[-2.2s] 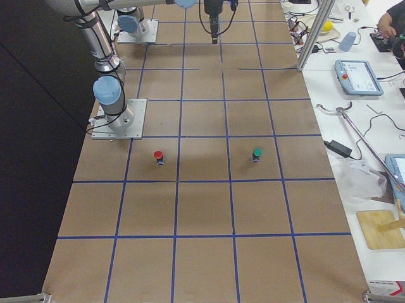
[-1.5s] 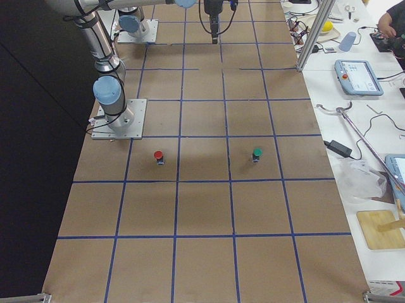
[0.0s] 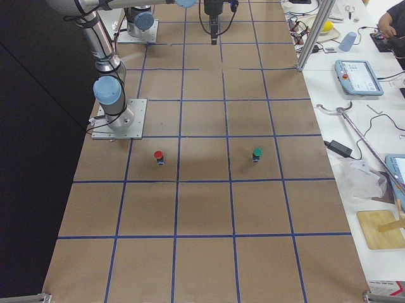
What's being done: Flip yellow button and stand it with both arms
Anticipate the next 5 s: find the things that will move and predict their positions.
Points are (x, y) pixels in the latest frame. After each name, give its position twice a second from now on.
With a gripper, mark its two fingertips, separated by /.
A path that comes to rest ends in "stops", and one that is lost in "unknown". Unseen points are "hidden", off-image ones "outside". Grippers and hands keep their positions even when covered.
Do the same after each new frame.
robot's left gripper: outside/(208, 4) (217, 2)/(209, 7) (216, 6)/(209, 10) (214, 9)/(210, 11) (215, 7)/(211, 9) (216, 7)/(214, 6) (219, 13)/(218, 9) (221, 15)/(221, 10) (221, 16)/(222, 9) stops
robot's right gripper: (214, 33)/(214, 45) (213, 33)/(213, 45) (213, 33)/(213, 45) (213, 33)/(213, 45) (213, 33)/(213, 45) (213, 35)/(212, 47) (215, 41)/(208, 56) (207, 46)/(195, 61) (218, 27)/(200, 38) (227, 18)/(208, 24) (227, 13)/(209, 18)

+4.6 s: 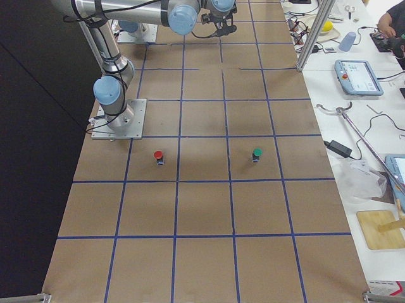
yellow push button: hidden (221, 18) (221, 19) (222, 19) (222, 20) (223, 21) (222, 36) (218, 56) (214, 82) (216, 117) (213, 131)
robot's left gripper: (222, 15)/(224, 8) (222, 15)/(223, 8) (222, 15)/(223, 8) (221, 15)/(223, 8) (221, 15)/(223, 8) (219, 16)/(223, 2) (215, 19)/(219, 9) (215, 23)/(216, 18) (219, 21)/(219, 21) (223, 11)/(221, 15) (223, 4)/(221, 10)
robot's right gripper: (228, 16)/(209, 22) (227, 13)/(209, 18) (229, 14)/(213, 19) (226, 16)/(217, 19) (226, 17)/(218, 20) (228, 19)/(220, 22) (229, 31)/(222, 36) (223, 52)/(219, 58) (221, 76)/(221, 82) (222, 111)/(224, 117) (220, 133)/(224, 139)

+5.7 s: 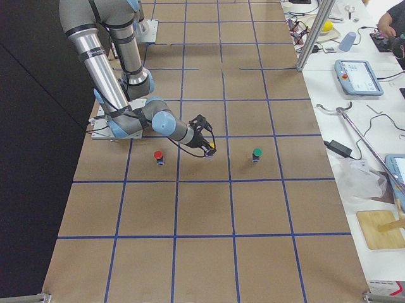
robot's right gripper: (210, 146)/(214, 151) (208, 144)/(213, 149) (208, 146)/(212, 151) (209, 149)/(213, 155) (208, 149)/(213, 157) (206, 148)/(211, 158) (210, 137)/(214, 148) (219, 112)/(222, 124) (220, 76)/(221, 87) (215, 51)/(215, 60) (211, 39)/(211, 48)

